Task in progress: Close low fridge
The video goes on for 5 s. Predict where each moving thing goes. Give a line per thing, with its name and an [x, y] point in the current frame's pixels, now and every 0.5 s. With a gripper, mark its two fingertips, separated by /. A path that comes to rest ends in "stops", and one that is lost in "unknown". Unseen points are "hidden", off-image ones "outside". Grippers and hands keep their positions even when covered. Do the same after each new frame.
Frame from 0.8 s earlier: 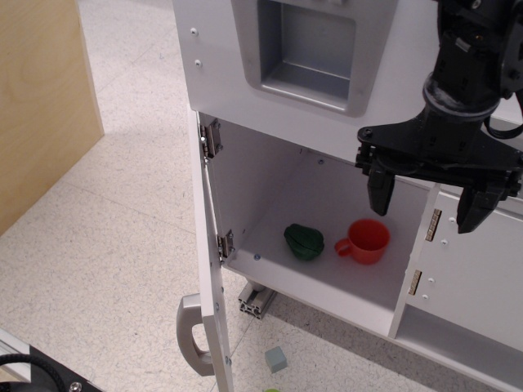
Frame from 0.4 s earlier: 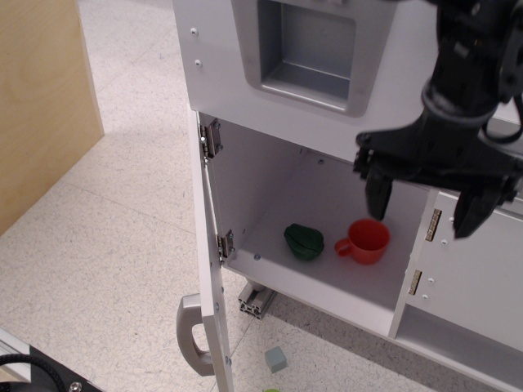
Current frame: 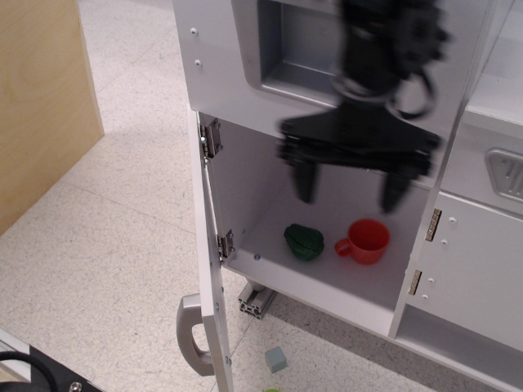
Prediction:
white fridge door with grey handle: [210, 283] [210, 283] [210, 283] [223, 282] [274, 262] [280, 257] [280, 257] [280, 257] [285, 254] [295, 243] [302, 233]
black robot gripper: [306, 203]/[387, 212] [201, 189]/[276, 197] [182, 205]/[251, 207] [196, 222]/[261, 219] [256, 215]/[320, 207] [260, 199]/[325, 192] [251, 183]/[325, 178] [206, 229]/[273, 230] [229, 256]/[292, 254] [267, 261]/[326, 254] [282, 249]/[339, 241]

